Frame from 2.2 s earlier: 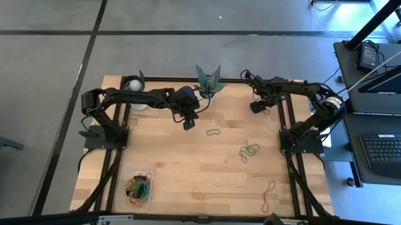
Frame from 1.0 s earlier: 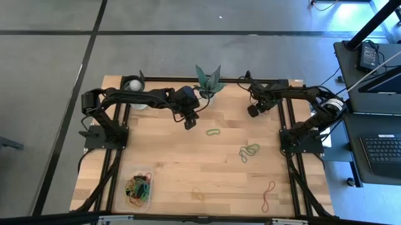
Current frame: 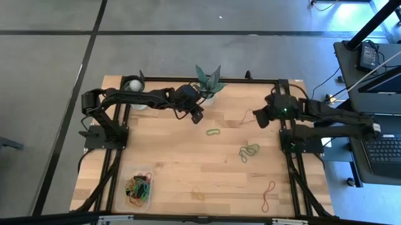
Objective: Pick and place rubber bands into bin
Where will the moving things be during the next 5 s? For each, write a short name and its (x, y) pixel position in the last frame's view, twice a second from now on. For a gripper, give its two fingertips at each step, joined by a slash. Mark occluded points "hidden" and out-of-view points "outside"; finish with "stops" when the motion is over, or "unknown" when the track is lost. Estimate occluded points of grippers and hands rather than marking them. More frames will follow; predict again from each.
red rubber band: (247, 117) (235, 133) (226, 141) (221, 142) (217, 137) (214, 131) (214, 129) hidden hidden hidden hidden
robot's left gripper: (203, 111)/(203, 111) (217, 123)/(217, 123) (221, 128)/(222, 135) (223, 126)/(224, 138) (222, 119)/(224, 131) (221, 124)/(223, 135) (222, 128)/(222, 130) (220, 132)/(220, 132) (204, 141)/(204, 141) (163, 165)/(163, 165) (135, 182)/(135, 182)
robot's right gripper: (253, 113)/(253, 113) (241, 127)/(241, 127) (229, 138)/(229, 138) (221, 133)/(221, 132) (224, 131)/(224, 131) (217, 125)/(217, 125) (217, 125)/(217, 125) (220, 128)/(221, 125) (238, 141)/(241, 134) (234, 167)/(236, 162) (223, 167)/(225, 165)

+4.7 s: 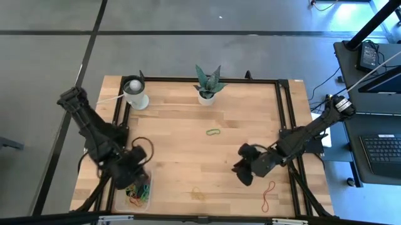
robot's left gripper: (145, 172)/(145, 172) (134, 190)/(135, 192) (128, 187)/(132, 194) (140, 178)/(142, 184) (151, 178)/(151, 178) (183, 180)/(183, 180) (203, 184)/(203, 189) (199, 190)/(198, 197) (194, 197)/(194, 197) (188, 195)/(188, 195) (159, 193)/(159, 193)
robot's right gripper: (232, 170)/(234, 167) (220, 169)/(221, 167) (218, 171)/(219, 170) (219, 171)/(220, 170) (223, 168)/(224, 168) (244, 171)/(244, 171) (254, 166)/(254, 166) stops

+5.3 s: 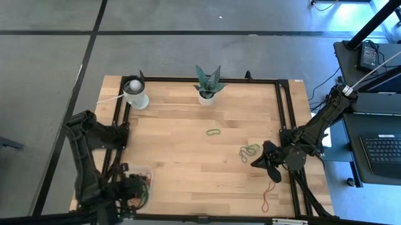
yellow rubber band: hidden (140, 187) (138, 190) (137, 192) (137, 192) (136, 192) (135, 192) stops
robot's left gripper: (139, 188)/(139, 188) (133, 185)/(133, 185) (133, 188)/(133, 188) (133, 186)/(133, 186) (132, 186)/(131, 191) (133, 183)/(132, 188) (139, 181)/(139, 181) (161, 166)/(161, 166) (181, 136)/(181, 136) (184, 129)/(184, 130) (186, 133)/(186, 133)
robot's right gripper: (251, 166)/(251, 166) (246, 159)/(246, 158) (234, 158)/(234, 158) (224, 162)/(224, 161) (223, 163)/(223, 162) (223, 163)/(223, 162) (223, 163)/(223, 162) (232, 152)/(232, 152) (256, 147)/(257, 145) stops

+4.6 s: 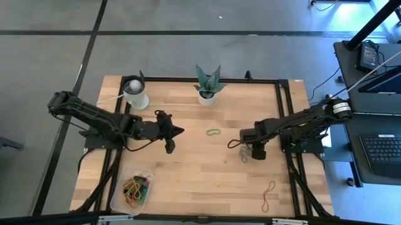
green rubber band: (252, 149) (251, 149) (250, 146) (245, 134) (232, 122) (226, 124) (221, 126) (220, 125) (219, 123) (213, 124) (204, 126)
robot's left gripper: (184, 130)/(184, 130) (187, 134)/(187, 134) (191, 136)/(191, 136) (194, 134)/(194, 134) (198, 122)/(199, 127) (194, 113)/(198, 120) (216, 109)/(219, 117) (221, 114)/(225, 121) (219, 117)/(222, 123) (219, 120)/(219, 120) (201, 124)/(201, 124)
robot's right gripper: (255, 146)/(256, 142) (255, 145)/(255, 145) (253, 141)/(253, 141) (249, 129)/(249, 129) (234, 120)/(234, 120) (226, 127)/(226, 126) (225, 122)/(225, 122) (225, 118)/(225, 118) (225, 118)/(225, 118) (225, 119)/(225, 118) (228, 124)/(229, 119)

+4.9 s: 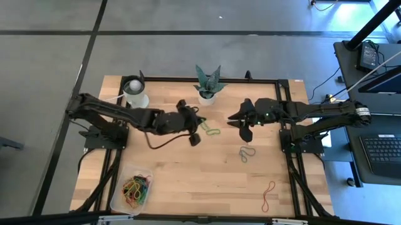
green rubber band: (204, 126) hidden hidden (138, 185) hidden (135, 186) stops
robot's left gripper: (206, 119)/(206, 119) (172, 157)/(172, 157) (137, 181)/(137, 181) (130, 177)/(131, 180) (140, 170)/(141, 175) (162, 167)/(163, 170) (167, 163)/(167, 166) (167, 163)/(168, 166) (169, 160)/(169, 163) (175, 154)/(176, 157) (196, 146)/(198, 149)
robot's right gripper: (227, 123)/(228, 119) (228, 134)/(229, 131) (238, 157)/(238, 157) (247, 173)/(248, 173) (249, 172)/(249, 172) (256, 178)/(256, 178) (265, 195)/(268, 194) (264, 195)/(270, 194) (263, 190)/(263, 190) (249, 171)/(250, 171) (240, 151)/(240, 151)

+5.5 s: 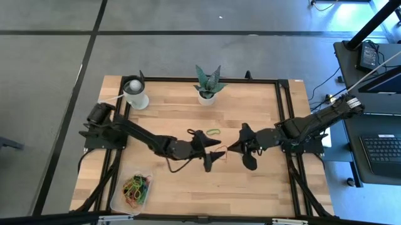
red rubber band: (221, 153) (219, 147) (219, 143) (219, 142) hidden hidden hidden hidden hidden hidden (132, 187)
robot's left gripper: (221, 143)/(225, 153) (226, 140)/(229, 152) (226, 141)/(226, 143) (226, 143)/(226, 143) (192, 154)/(192, 155) (146, 177)/(146, 177) (129, 183)/(129, 183) (128, 171)/(130, 177) (138, 155)/(140, 160) (168, 138)/(170, 141) (211, 126)/(212, 129)
robot's right gripper: (228, 151)/(228, 151) (224, 144)/(224, 144) (222, 138)/(222, 138) (225, 139)/(225, 136) (229, 141)/(231, 137) (217, 142)/(219, 139) (198, 156)/(200, 154) (202, 158)/(205, 155) (241, 154)/(243, 152) (257, 149)/(257, 148) (263, 144)/(264, 143)

